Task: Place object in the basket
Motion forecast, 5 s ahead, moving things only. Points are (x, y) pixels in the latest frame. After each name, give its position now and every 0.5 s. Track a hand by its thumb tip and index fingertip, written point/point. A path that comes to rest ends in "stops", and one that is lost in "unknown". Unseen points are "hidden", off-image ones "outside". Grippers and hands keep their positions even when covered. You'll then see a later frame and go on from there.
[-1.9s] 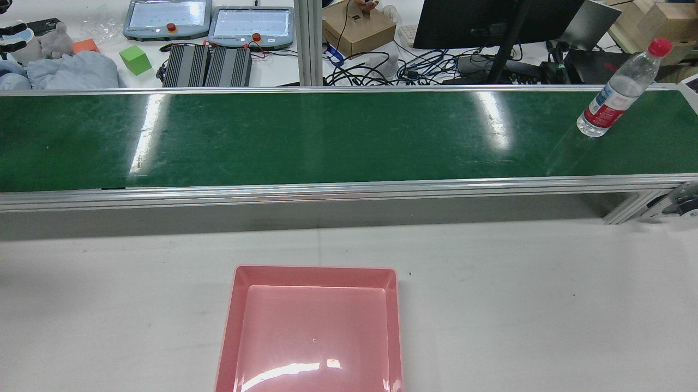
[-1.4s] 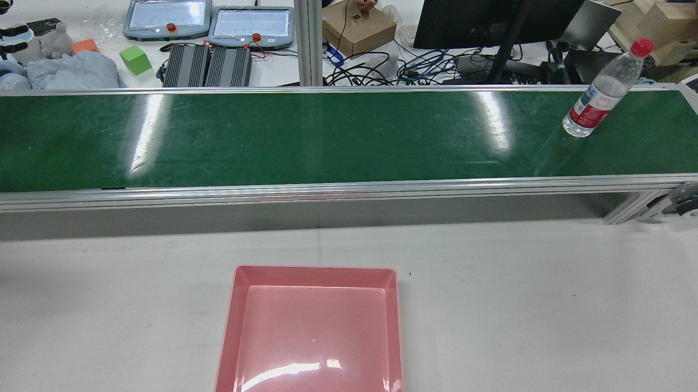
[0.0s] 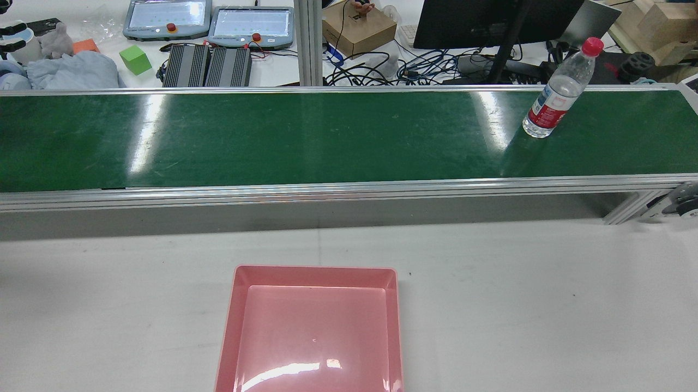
clear water bottle with red cap and label: (561, 90) (545, 90) (529, 90) (514, 90) (498, 90) (481, 90) (464, 90) (448, 90) (432, 90) (416, 90) (399, 90)
five-fingered robot hand: outside outside outside (0, 84)/(22, 9) (1, 88)/(37, 13) (7, 94)/(60, 21) (18, 97)/(72, 26) (20, 98)/(74, 25) (22, 100)/(77, 24) (25, 101)/(80, 26) (28, 102)/(83, 29)

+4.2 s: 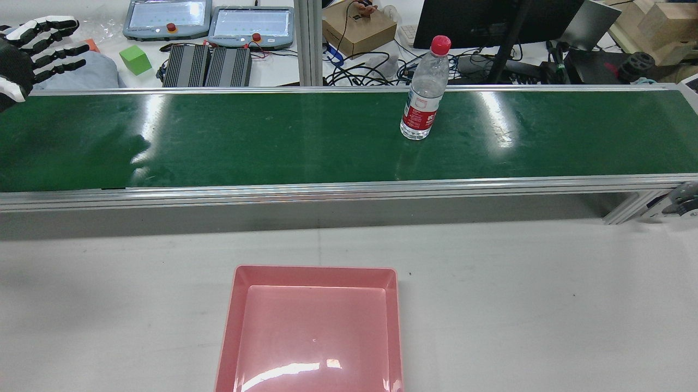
clear water bottle with red cap and label: (425, 90) (409, 90) (392, 90) (376, 90) (359, 90) (341, 90) (322, 90) (305, 90) (285, 90) (266, 90) (247, 90)
five-fingered robot hand: (23, 100)/(77, 24) (26, 101)/(81, 27) (29, 102)/(85, 30) (33, 98)/(84, 27) (49, 90)/(86, 20) (78, 87)/(107, 20) (94, 88)/(120, 24) (107, 94)/(131, 24) (121, 99)/(143, 28) (132, 105)/(152, 36) (144, 102)/(169, 38)

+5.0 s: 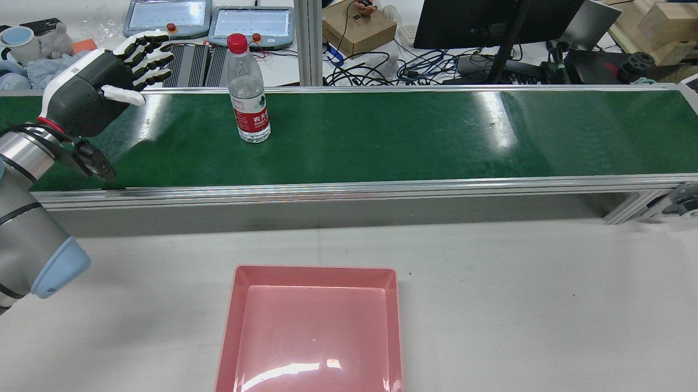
clear water bottle with red cap and label: (248, 90) (229, 90) (209, 90) (190, 90) (173, 90) (156, 88) (143, 73) (151, 74) (162, 143) (173, 213) (218, 264)
five-fingered robot hand: (144, 102)/(169, 38) (145, 102)/(171, 38) (149, 104)/(173, 37) (156, 107)/(179, 38) (168, 114)/(177, 49) (173, 115)/(172, 59) (154, 86)/(161, 56) (163, 91)/(176, 53) (185, 179)/(188, 114) (207, 267)/(200, 176) (190, 286)/(206, 186)

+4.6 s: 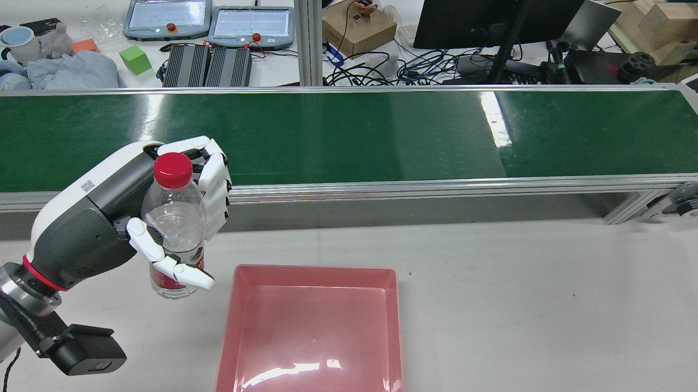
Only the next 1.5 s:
clear water bottle with red cap and label: (176, 226) (229, 273) (282, 319) (335, 365)
five-fingered robot hand: (212, 284)/(203, 187) (185, 286)/(206, 186) (159, 288)/(210, 184) (133, 290)/(214, 183)

